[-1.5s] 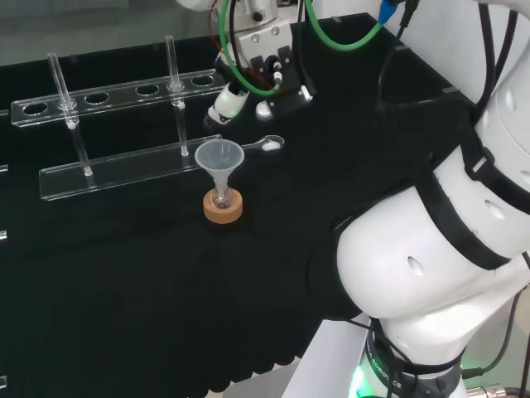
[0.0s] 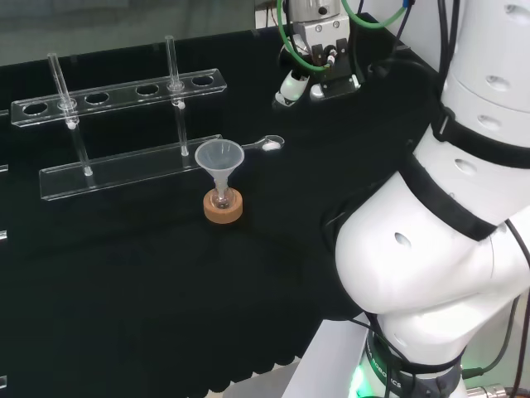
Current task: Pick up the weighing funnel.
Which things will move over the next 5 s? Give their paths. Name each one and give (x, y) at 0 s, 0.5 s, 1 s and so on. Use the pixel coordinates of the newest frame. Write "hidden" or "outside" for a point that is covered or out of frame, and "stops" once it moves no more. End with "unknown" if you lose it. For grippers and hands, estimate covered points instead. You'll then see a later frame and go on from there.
robot's hand: (282, 82) (284, 103) (282, 112) (274, 122) (271, 129) (273, 131) (273, 132) (270, 134) (270, 136) (269, 137) (267, 139)

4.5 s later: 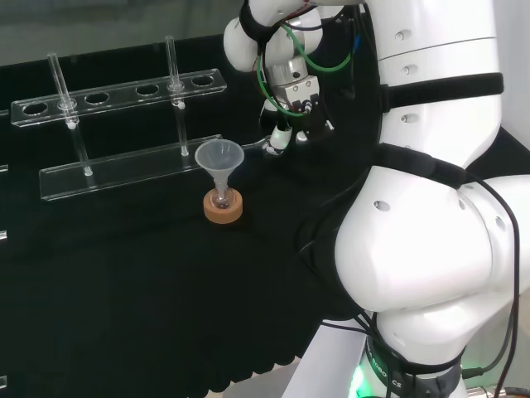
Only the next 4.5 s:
clear glass weighing funnel: (265, 144) (265, 144) (265, 144) (265, 144) (264, 144) (265, 142) (268, 138) (275, 125) (281, 118) (284, 112)
robot's hand: (269, 137) (267, 139) (268, 139) (270, 139) (272, 141) (275, 143) (279, 136) (287, 125) (295, 117) (300, 107)

